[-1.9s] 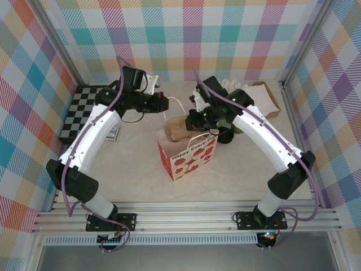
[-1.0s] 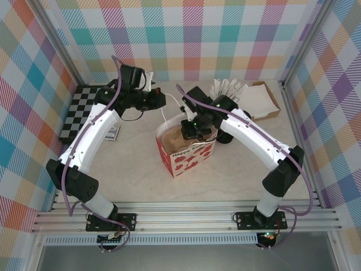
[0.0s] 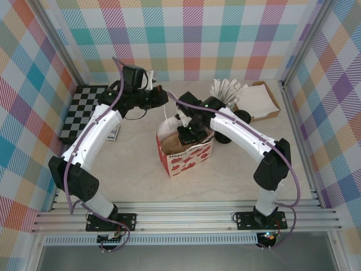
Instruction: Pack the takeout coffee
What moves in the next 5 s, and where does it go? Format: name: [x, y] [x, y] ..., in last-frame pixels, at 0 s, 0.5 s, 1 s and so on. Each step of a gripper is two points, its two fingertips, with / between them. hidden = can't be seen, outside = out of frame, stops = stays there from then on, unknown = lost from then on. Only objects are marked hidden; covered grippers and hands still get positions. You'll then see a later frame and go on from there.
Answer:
brown cardboard cup carrier: [182, 143] [183, 145] [182, 146] [181, 148] [181, 149] stops
robot's left gripper: [167, 98]/[167, 98] [166, 97]/[166, 97] [169, 96]/[169, 96] [168, 97]/[168, 97] [166, 99]/[168, 99] [135, 109]/[154, 117] [178, 138]/[189, 157] [187, 145]/[188, 146] [186, 147]/[187, 147] [172, 137]/[184, 152] [132, 137]/[152, 136]
robot's right gripper: [183, 143]/[185, 143] [184, 147]/[185, 147] [183, 148]/[184, 147] [183, 150]/[184, 150] [184, 152]/[185, 152] [184, 152]/[185, 152] [181, 151]/[183, 151] [182, 151]/[183, 151] [185, 154]/[186, 153] stops

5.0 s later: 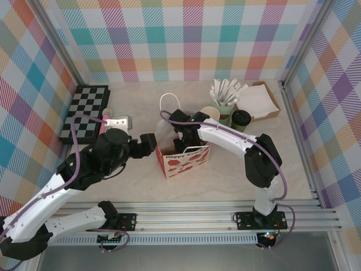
robot's left gripper: [132, 137]/[152, 136] [143, 139]/[163, 134] [150, 135]/[163, 131] [155, 135]/[156, 135] stops
robot's right gripper: [182, 154]/[183, 154] [181, 154]/[183, 154] [182, 153]/[183, 152] [182, 153]/[183, 152] [183, 154]/[185, 153] [185, 156]/[186, 155] [184, 156]/[186, 155] [178, 156]/[189, 152] [181, 158]/[183, 158] [183, 163]/[184, 162] [181, 164]/[183, 163]

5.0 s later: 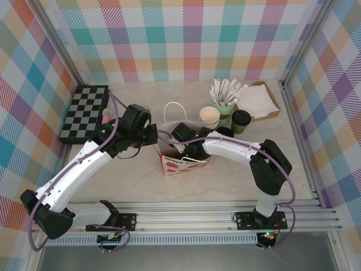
robot's right gripper: [182, 164]/[183, 163] [182, 166]/[183, 164] [179, 170]/[180, 169] [176, 166]/[178, 164] [175, 168]/[176, 166] [178, 169]/[178, 168] [175, 168]/[178, 163] [170, 164]/[177, 154] [167, 159]/[176, 148] [175, 162]/[176, 161] [178, 166]/[178, 165]

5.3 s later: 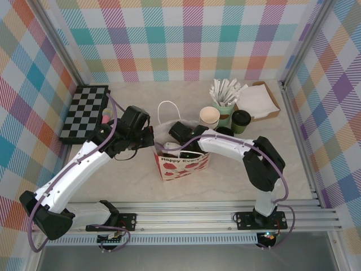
robot's left gripper: [150, 138]/[150, 138] [150, 138]/[151, 138] [150, 138]/[151, 138] [150, 138]/[151, 138] [152, 138]/[152, 138] [153, 137]/[154, 137] [153, 136]/[153, 136] [152, 136]/[152, 136] [152, 136]/[152, 136] [150, 136]/[152, 136] [135, 134]/[156, 129]
robot's right gripper: [180, 165]/[180, 164] [180, 166]/[180, 166] [180, 165]/[180, 165] [180, 159]/[180, 159] [180, 165]/[180, 165] [180, 159]/[180, 156] [174, 158]/[178, 147] [171, 146]/[181, 130] [182, 120]/[204, 111] [201, 123]/[220, 121] [196, 124]/[207, 122]

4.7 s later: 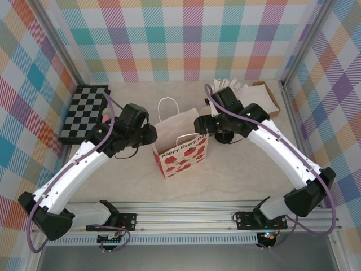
red and white paper bag: [181, 143] [180, 143] [178, 143] [178, 145] [178, 145] [177, 144] [177, 143] [175, 144] [175, 142] [172, 141] [173, 139]
brown cardboard cup carrier: [181, 155] [181, 155] hidden hidden hidden hidden hidden hidden [177, 152] [174, 150] [175, 147]
robot's left gripper: [149, 135]/[154, 134] [133, 137]/[154, 130] [147, 145]/[158, 140] [149, 143]/[157, 140] [148, 141]/[151, 140] [151, 136]/[151, 136] [149, 135]/[150, 135] [148, 135]/[149, 135] [151, 127]/[152, 127] [152, 119]/[157, 118] [129, 114]/[152, 111]
robot's right gripper: [198, 127]/[215, 123] [194, 124]/[204, 122] [191, 124]/[196, 123] [188, 125]/[193, 124] [191, 126]/[196, 124] [190, 129]/[201, 126] [183, 121]/[194, 108] [184, 126]/[188, 116] [186, 124]/[187, 123] [188, 125]/[188, 125] [189, 126]/[190, 126]

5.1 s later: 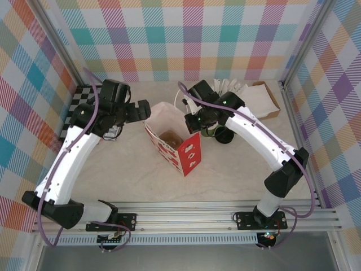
green coffee cup with black lid: hidden hidden hidden [240, 121] [240, 121] [240, 121] [240, 121] [239, 121] [233, 132] [226, 143] [221, 151]
robot's left gripper: [121, 113]/[145, 109] [102, 123]/[125, 114] [103, 125]/[127, 116] [105, 125]/[128, 116] [116, 134]/[136, 123] [116, 137]/[136, 125] [115, 137]/[134, 125] [114, 137]/[134, 125] [114, 137]/[134, 125] [117, 136]/[137, 126] [117, 134]/[138, 126]
robot's right gripper: [190, 126]/[190, 125] [191, 124]/[192, 124] [189, 124]/[189, 124] [183, 126]/[195, 122] [232, 112]/[251, 118] [239, 115]/[254, 125] [236, 115]/[251, 124] [233, 115]/[247, 122] [235, 117]/[247, 123] [234, 136]/[247, 140] [214, 150]/[225, 150]

